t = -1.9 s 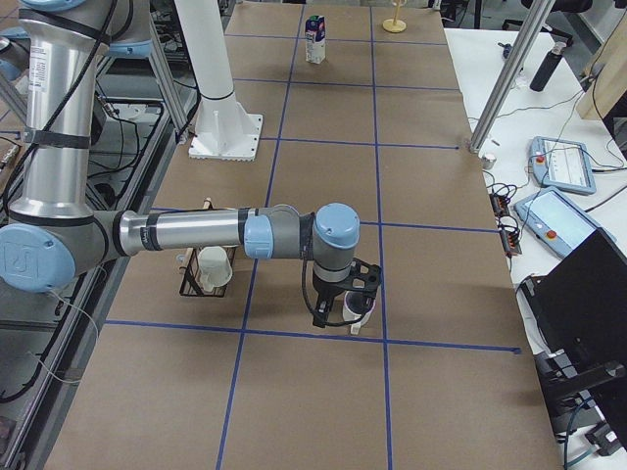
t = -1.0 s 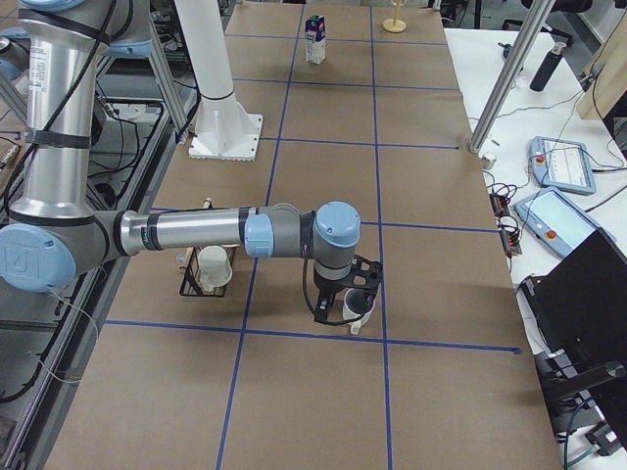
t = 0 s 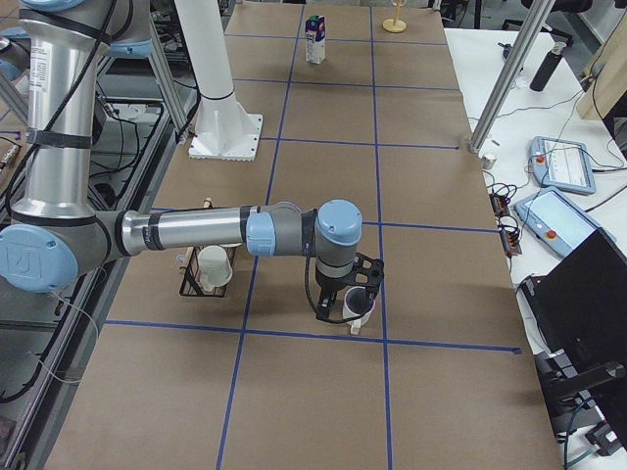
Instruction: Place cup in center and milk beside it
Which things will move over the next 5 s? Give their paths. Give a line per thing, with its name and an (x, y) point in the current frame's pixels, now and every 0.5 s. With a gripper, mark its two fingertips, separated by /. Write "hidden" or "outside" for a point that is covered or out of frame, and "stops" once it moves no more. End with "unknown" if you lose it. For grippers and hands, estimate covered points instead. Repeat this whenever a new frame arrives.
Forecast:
white cup: (359, 307) (359, 307) (359, 307) (359, 307) (359, 307) (359, 307) (359, 307) (359, 308) (363, 296) (377, 255) (390, 214)
robot's right gripper: (335, 284)/(325, 316) (335, 284)/(326, 315) (336, 284)/(327, 315) (354, 268)/(348, 300) (370, 264)/(372, 294) (376, 277)/(384, 307) (369, 288)/(382, 317) (362, 292)/(378, 318) (363, 301)/(371, 312) (371, 291)/(372, 292) (399, 225)/(399, 226)

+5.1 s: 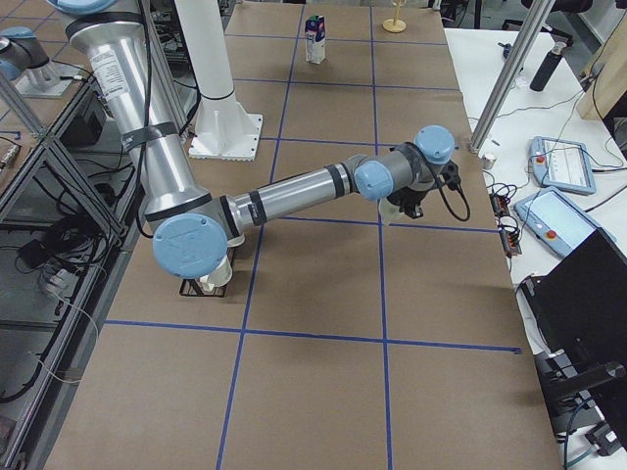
white cup: (393, 207) (382, 155) (374, 137) (369, 140) (372, 140) (375, 140) stops
robot's left gripper: outside outside outside outside outside outside outside (347, 0)/(344, 6) (329, 6)/(324, 13) (323, 9)/(317, 17) (319, 15)/(313, 23)
robot's right gripper: (401, 209)/(402, 210) (385, 146)/(386, 147) (377, 136)/(377, 137) (372, 142)/(372, 143) (375, 143)/(375, 143) (378, 137)/(379, 141) (382, 117)/(386, 135) (383, 127)/(385, 147) (384, 156)/(383, 177) (377, 173)/(376, 195) (375, 178)/(374, 200)

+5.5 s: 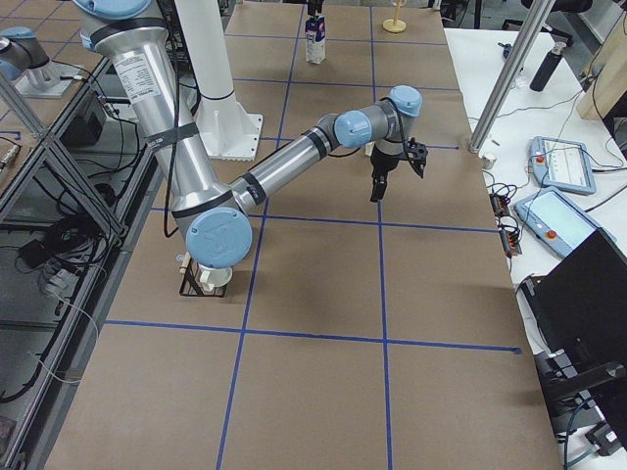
blue and white milk carton: (315, 39) (315, 39) (315, 39) (316, 38) (320, 35) (331, 45) (346, 63) (362, 81) (372, 101) (375, 114) (374, 117)
robot's left gripper: (319, 15)/(312, 24) (318, 16)/(312, 25) (317, 19)/(311, 28) (315, 23)/(310, 30) (318, 20)/(315, 24) (336, 18)/(334, 22) (353, 27)/(352, 31) (365, 60)/(365, 64) (377, 84)/(378, 89) (378, 94)/(380, 99) (378, 89)/(381, 99)

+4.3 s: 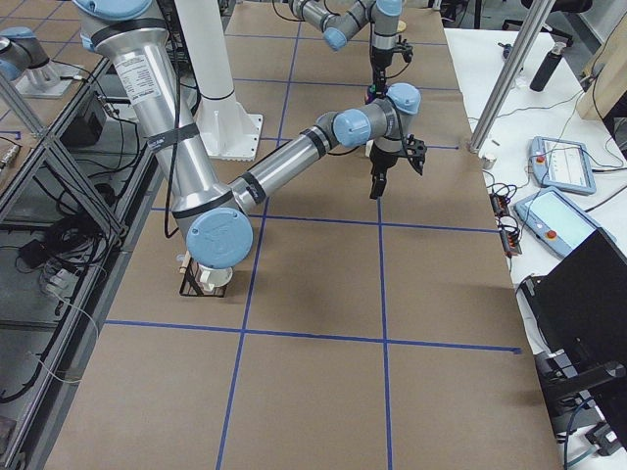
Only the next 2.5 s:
robot's left gripper: (379, 92)/(381, 97) (378, 94)/(379, 100) (380, 78)/(381, 89) (379, 42)/(377, 52) (368, 8)/(364, 17) (354, 0)/(353, 9)
robot's right gripper: (374, 175)/(373, 197) (374, 175)/(373, 197) (373, 177)/(373, 199) (375, 189)/(375, 211) (379, 227)/(377, 253) (365, 265)/(358, 294)

